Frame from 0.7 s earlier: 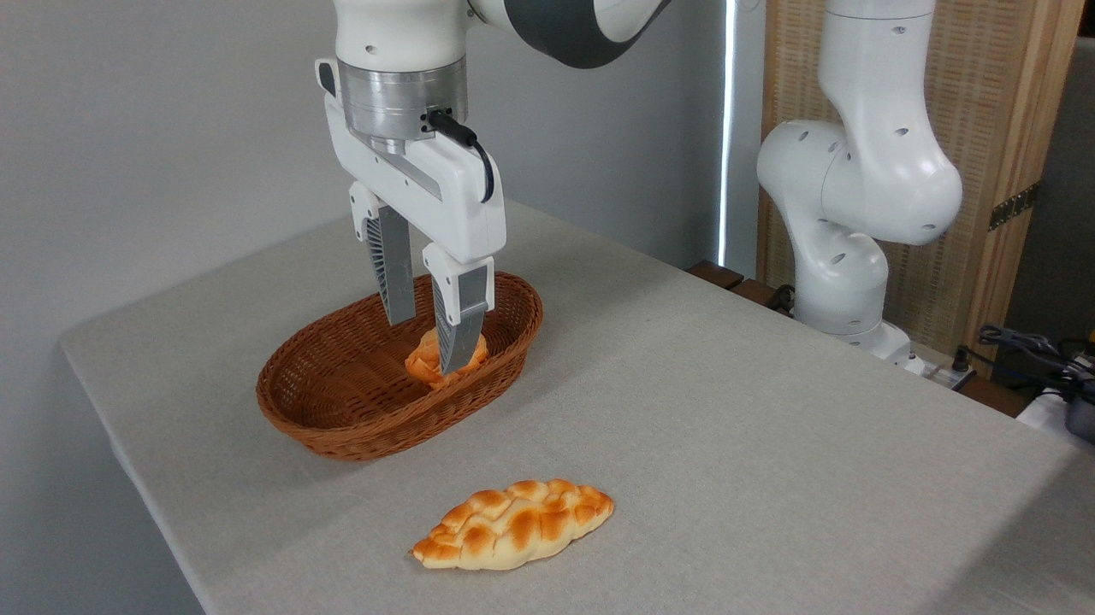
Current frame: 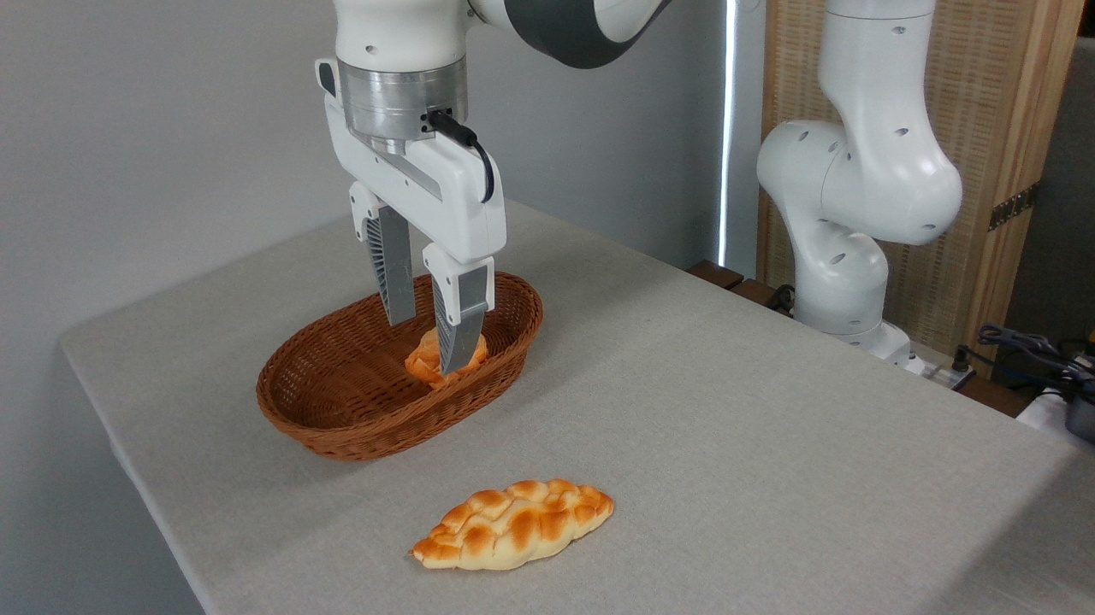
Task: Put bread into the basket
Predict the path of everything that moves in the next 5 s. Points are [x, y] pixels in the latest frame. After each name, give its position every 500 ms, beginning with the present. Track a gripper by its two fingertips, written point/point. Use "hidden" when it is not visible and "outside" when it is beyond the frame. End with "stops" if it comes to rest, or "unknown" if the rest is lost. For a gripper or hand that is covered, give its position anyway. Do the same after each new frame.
long braided bread loaf: [513, 524] [513, 524] [513, 524] [513, 524] [513, 524] [513, 524] [510, 518] [505, 508] [499, 498] [467, 468] [429, 433]
robot gripper: [400, 323]/[452, 374] [400, 323]/[452, 374] [400, 323]/[452, 374] [421, 352]/[473, 401] [475, 422]/[527, 475] [501, 485]/[552, 543] [498, 502]/[545, 560] [492, 500]/[535, 555] [487, 498]/[525, 549] [454, 460]/[489, 508] [415, 414]/[447, 457]

